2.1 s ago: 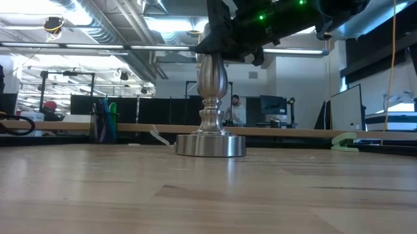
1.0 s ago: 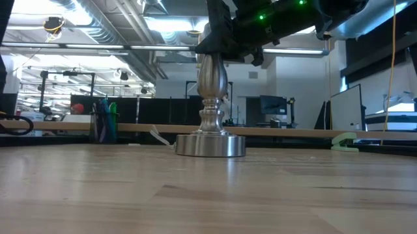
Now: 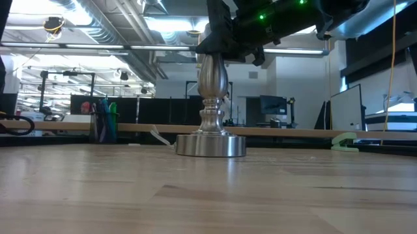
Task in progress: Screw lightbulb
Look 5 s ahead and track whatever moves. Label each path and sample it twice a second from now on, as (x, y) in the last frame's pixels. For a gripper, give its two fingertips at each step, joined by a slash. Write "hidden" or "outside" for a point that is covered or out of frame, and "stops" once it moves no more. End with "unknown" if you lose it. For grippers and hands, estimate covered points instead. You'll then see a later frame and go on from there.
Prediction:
robot's right gripper: (202, 59)/(209, 63) (201, 59)/(209, 63) (201, 59)/(208, 63) (200, 59)/(207, 62) (200, 59)/(207, 62) (200, 58)/(207, 62) (200, 59)/(207, 62) (197, 48)/(210, 57) outside/(224, 13) outside/(241, 7) outside

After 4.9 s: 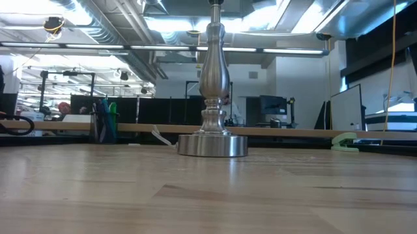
silver metal table lamp: (214, 96) (214, 96) (214, 96) (214, 95) (214, 92) (215, 89) (195, 54) (196, 40) (204, 52) (202, 64) (197, 67)
robot's left gripper: outside (182, 26)/(191, 10) (203, 60)/(216, 48) (218, 58)/(230, 48) (222, 56)/(227, 52) (222, 55)/(228, 51) outside outside (231, 10)/(233, 1) (221, 25)/(226, 19) outside

